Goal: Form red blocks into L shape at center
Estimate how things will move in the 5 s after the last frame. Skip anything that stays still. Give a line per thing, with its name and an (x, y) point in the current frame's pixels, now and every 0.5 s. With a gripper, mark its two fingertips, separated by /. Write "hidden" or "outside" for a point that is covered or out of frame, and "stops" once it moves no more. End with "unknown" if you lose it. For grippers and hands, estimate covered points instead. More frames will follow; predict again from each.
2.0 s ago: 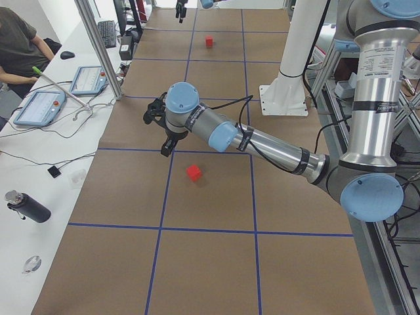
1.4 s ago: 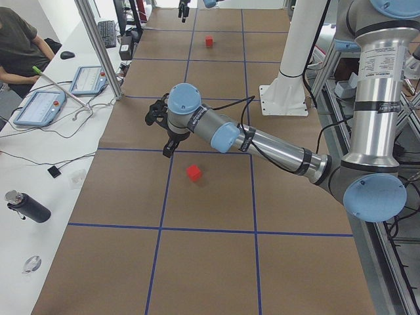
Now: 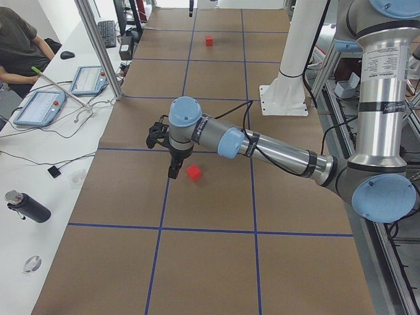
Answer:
red block: (209, 41) (209, 41) (209, 41) (209, 41) (209, 41) (209, 41) (209, 41) (207, 49) (204, 58) (201, 68) (203, 77)
robot's left gripper: (174, 175)/(183, 155) (177, 186)/(184, 165) (180, 194)/(185, 172) (180, 193)/(186, 172) (180, 192)/(186, 170) (180, 192)/(186, 171) (181, 193)/(187, 171) stops
robot's right gripper: (191, 18)/(191, 14) (199, 19)/(199, 14) (205, 25)/(203, 19) (209, 31)/(206, 26) (209, 36)/(207, 31) (209, 42)/(207, 36) (210, 44)/(208, 38) (210, 44)/(209, 40) (203, 48)/(202, 45) (200, 67)/(200, 64) (205, 86)/(205, 82)

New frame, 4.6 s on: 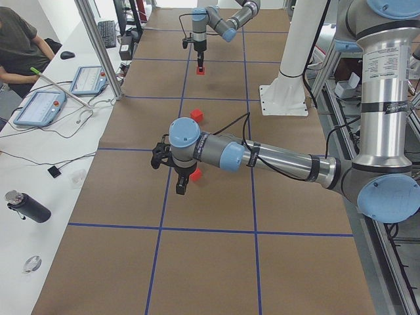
red block: (200, 70) (204, 79) (208, 87) (212, 96) (212, 96) (213, 96) (213, 96) (213, 96) hidden hidden (213, 96)
robot's left gripper: (182, 190)/(188, 169) (184, 191)/(189, 170) (184, 191)/(189, 170) (184, 191)/(189, 170) (184, 191)/(189, 170) (184, 190)/(189, 169) (183, 180)/(187, 159) (191, 138)/(187, 121) (208, 118)/(199, 106) (209, 112)/(199, 102) (204, 113)/(195, 103)
robot's right gripper: (201, 72)/(201, 68) (206, 90)/(206, 85) (210, 97)/(211, 92) (213, 99)/(213, 94) (213, 99)/(214, 94) (213, 100)/(214, 92) (211, 96)/(213, 88) (204, 75)/(206, 69) (201, 62)/(204, 56) stops

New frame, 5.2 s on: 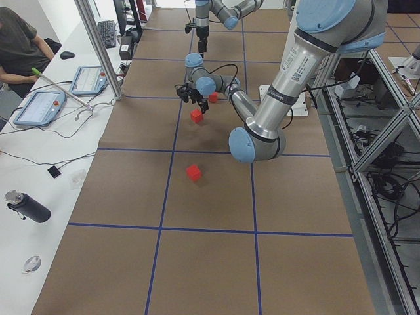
red block: (196, 116) (196, 116) (196, 116) (196, 115) (194, 104) (194, 97) (198, 96) (203, 96) stops
robot's left gripper: (203, 113)/(194, 104) (200, 117)/(191, 107) (198, 119)/(190, 110) (198, 119)/(192, 113) (194, 106)/(191, 100) (191, 101)/(192, 95) (196, 100)/(197, 94) (201, 99)/(202, 93) stops

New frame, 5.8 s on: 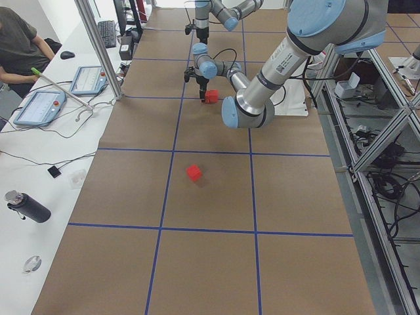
robot's left gripper: (204, 102)/(205, 94) (203, 98)/(204, 89) (201, 96)/(203, 85) (199, 124)/(203, 112) (203, 146)/(202, 131) (206, 158)/(200, 144) (205, 170)/(197, 157) (201, 174)/(193, 161) (196, 175)/(188, 163) (193, 178)/(186, 167) (191, 178)/(186, 170)

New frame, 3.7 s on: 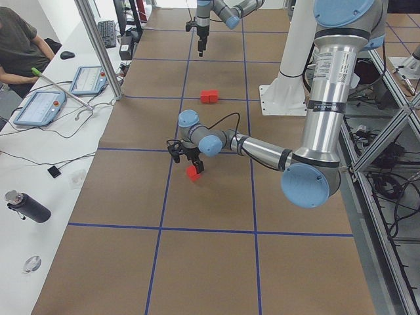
red block: (194, 173) (194, 173) (194, 173) (194, 167) (196, 145) (198, 124) (199, 111) (199, 105) (201, 103) stops
robot's left gripper: (198, 173)/(190, 160) (195, 176)/(187, 164) (192, 179)/(186, 168) (191, 177)/(186, 169) (191, 161)/(185, 154) (199, 129)/(193, 123) (200, 114)/(192, 111) (204, 108)/(196, 108) (206, 105)/(197, 105) stops

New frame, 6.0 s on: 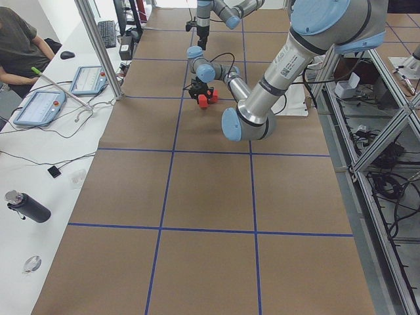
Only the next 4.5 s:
robot's left gripper: (208, 104)/(199, 104) (208, 103)/(200, 103) (209, 103)/(200, 103) (211, 101)/(197, 101) (211, 100)/(196, 100) (212, 104)/(198, 104) (215, 105)/(201, 105) (218, 105)/(204, 106) (221, 105)/(207, 106) (222, 105)/(208, 106)

